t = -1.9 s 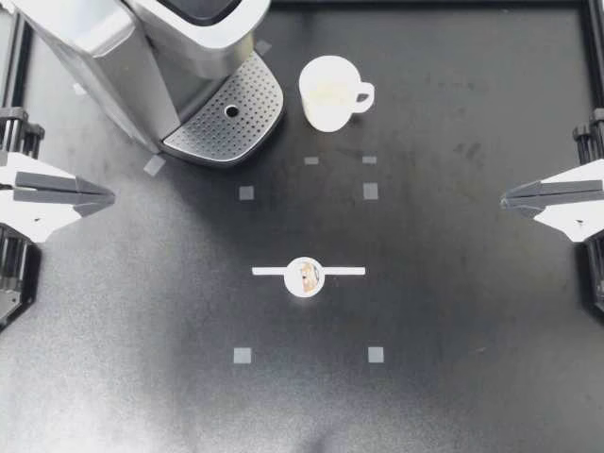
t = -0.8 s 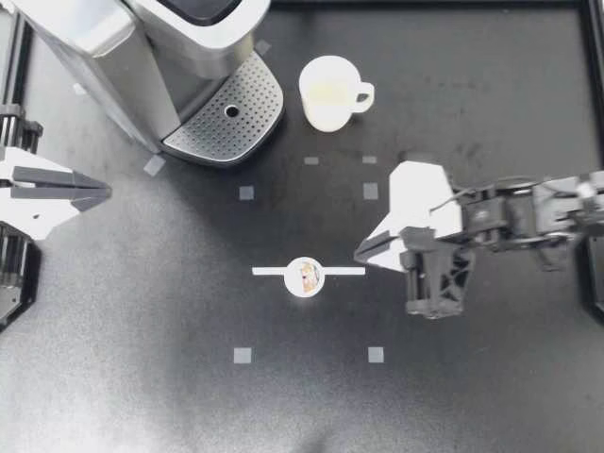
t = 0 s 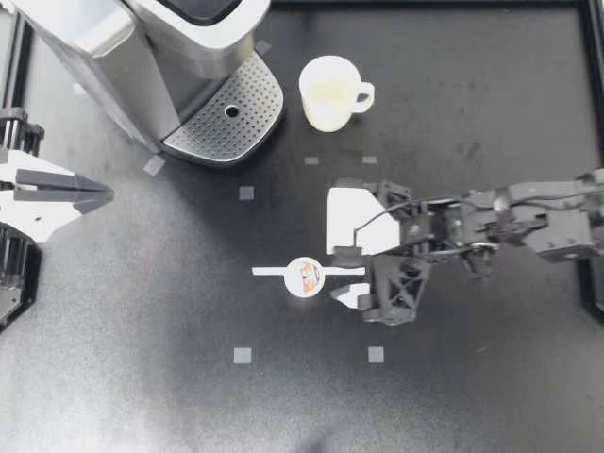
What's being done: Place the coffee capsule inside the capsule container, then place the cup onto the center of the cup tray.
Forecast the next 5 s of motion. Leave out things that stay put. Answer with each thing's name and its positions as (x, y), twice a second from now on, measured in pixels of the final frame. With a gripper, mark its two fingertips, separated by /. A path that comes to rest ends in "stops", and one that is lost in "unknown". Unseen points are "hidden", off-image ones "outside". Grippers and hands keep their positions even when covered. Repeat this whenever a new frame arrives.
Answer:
white coffee capsule with red label: (304, 277) (304, 277) (304, 277) (304, 277) (304, 277) (305, 273) (312, 259) (333, 248) (346, 242) stops
robot's left gripper: (106, 190)/(105, 197) (106, 191)/(105, 197) (105, 190)/(105, 197) (106, 191)/(105, 197) (105, 191)/(105, 197) (130, 189)/(129, 195) (217, 168)/(218, 174) (212, 94)/(213, 100) (232, 95)/(233, 98) (234, 85)/(234, 88) (223, 54)/(224, 57)
robot's right gripper: (336, 305)/(340, 233) (322, 312)/(325, 241) (313, 313)/(316, 242) (305, 314)/(307, 244) (300, 307)/(302, 249) (299, 299)/(301, 251) (312, 276)/(316, 223) (347, 265)/(349, 211) (355, 265)/(357, 211) stops

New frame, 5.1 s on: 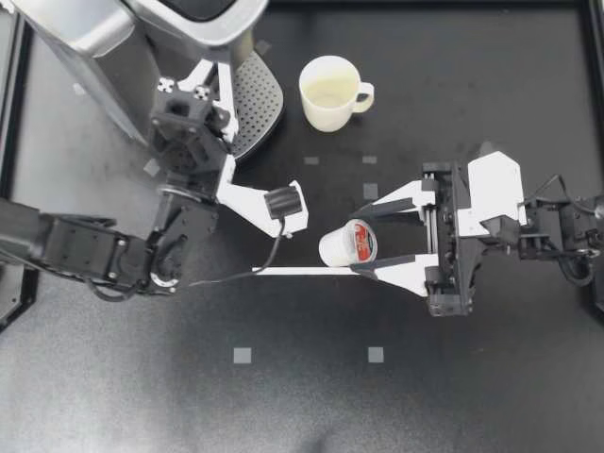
white coffee capsule with red label: (348, 243) (348, 242) (348, 237) (343, 232) (332, 217) (314, 115) (288, 23) (264, 19) (249, 14) (242, 16) (237, 19)
silver and black coffee machine lid: (198, 13) (194, 11) (192, 9) (181, 6) (165, 3) stops
robot's left gripper: (220, 50)/(221, 53) outside outside outside outside outside outside outside outside stops
robot's right gripper: (357, 266)/(359, 213) (358, 263)/(360, 210) (359, 258)/(360, 204) (355, 253)/(357, 197) (346, 241)/(348, 181) (328, 116)/(343, 54) (285, 47)/outside (260, 34)/outside (246, 31)/outside (239, 39)/outside (225, 49)/outside

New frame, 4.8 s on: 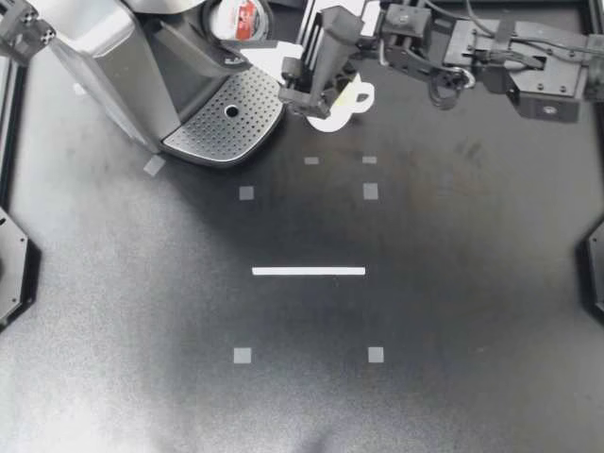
white coffee capsule with red label: (238, 19) (236, 20) (234, 20) (230, 19) (221, 14) hidden hidden hidden hidden hidden hidden
silver and black coffee machine lid: (165, 3) (165, 3) (165, 3) (167, 3) (178, 7) (193, 12) (196, 13) (198, 14) stops
robot's left gripper: outside outside outside outside outside outside outside (195, 2)/(198, 7) outside outside (92, 1)/(96, 6)
robot's right gripper: (231, 41)/outside (222, 48)/outside (258, 59)/outside (299, 56)/outside (306, 57)/outside (330, 57)/outside (333, 72)/(354, 9) (340, 73)/(361, 11) (336, 75)/(354, 13) (379, 74)/(387, 20) (385, 77)/(383, 31)

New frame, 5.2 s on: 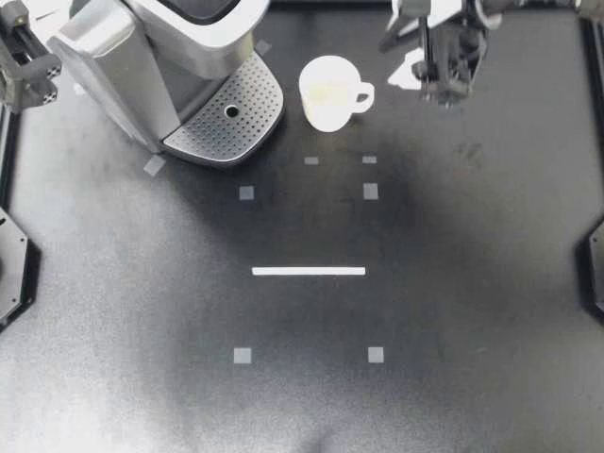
cream mug: (332, 93) (332, 93) (332, 93) (332, 93) (331, 92) (308, 99) (273, 90) (247, 94) (239, 104) stops
robot's left gripper: outside/(86, 1) outside outside/(86, 1) (85, 0)/(89, 5) outside/(91, 5) (87, 2)/(91, 6) outside/(87, 5) (83, 1)/(87, 6) (78, 6)/(82, 11) (71, 8)/(75, 13) (76, 6)/(80, 11)
robot's right gripper: (385, 86)/(386, 41) (377, 103)/(381, 63) (370, 106)/(374, 67) (364, 108)/(367, 73) (364, 99)/(365, 93) (341, 100)/(342, 93) (309, 90)/(309, 82) (279, 95)/(279, 87) (272, 104)/(272, 97) (271, 102)/(271, 91) (275, 112)/(276, 74)

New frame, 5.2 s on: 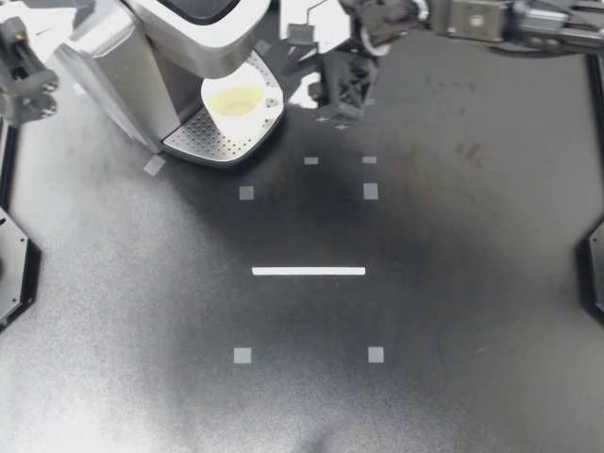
robot's left gripper: (86, 8)/(90, 13) outside outside outside outside outside outside outside outside outside outside
robot's right gripper: (288, 105)/(290, 65) (318, 106)/(322, 65) (349, 100)/(356, 66) (353, 105)/(360, 71) stops

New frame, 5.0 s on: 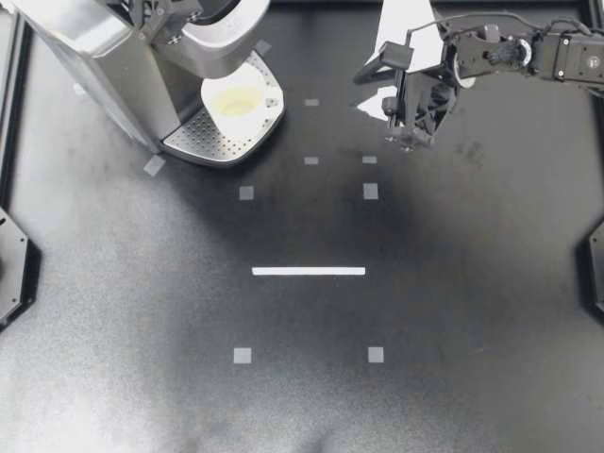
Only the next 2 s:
robot's left gripper: outside outside outside (229, 101)/(230, 108) (223, 119)/(224, 125)
robot's right gripper: (355, 109)/(363, 75) (355, 109)/(363, 76) (351, 112)/(360, 78) (344, 142)/(350, 118) (348, 159)/(356, 133)

